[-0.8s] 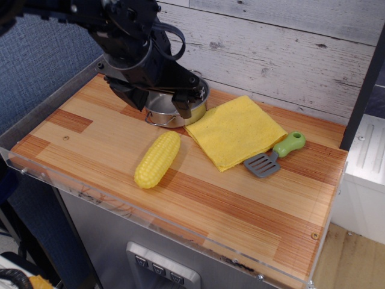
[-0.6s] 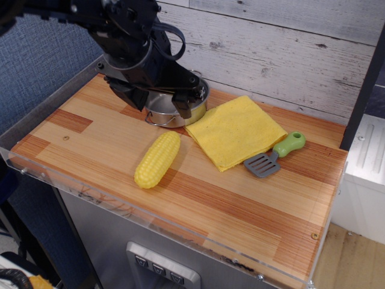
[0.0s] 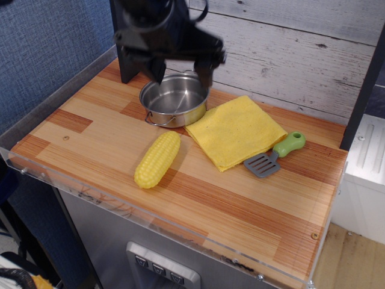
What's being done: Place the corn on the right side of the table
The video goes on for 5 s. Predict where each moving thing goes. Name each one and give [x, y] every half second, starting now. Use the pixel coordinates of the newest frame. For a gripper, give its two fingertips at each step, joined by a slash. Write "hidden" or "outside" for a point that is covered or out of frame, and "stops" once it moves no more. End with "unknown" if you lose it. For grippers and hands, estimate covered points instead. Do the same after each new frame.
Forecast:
yellow toy corn cob: [158, 160] [157, 159] [155, 157] [153, 156] [158, 158] [160, 151] [162, 118] [176, 92] [244, 90] [279, 115] [290, 157]
black robot gripper: [159, 83]/[206, 89] [146, 92]/[193, 98] [136, 127]/[180, 135] [125, 162]/[166, 171] [141, 159]/[175, 170] [143, 152]/[176, 162] [144, 120]/[181, 128] [157, 93]/[198, 102] [224, 93]/[265, 104] [260, 116]/[299, 131] [271, 156]/[307, 176]

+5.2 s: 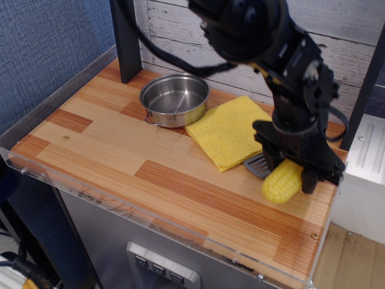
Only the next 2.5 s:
yellow toy corn cob: [292, 173] [295, 189] stops
black robot gripper: [273, 172]/[308, 193] [276, 187]/[313, 210] [275, 180]/[317, 204] [274, 153]/[321, 172] [276, 85]/[329, 100] [262, 65]/[318, 78]

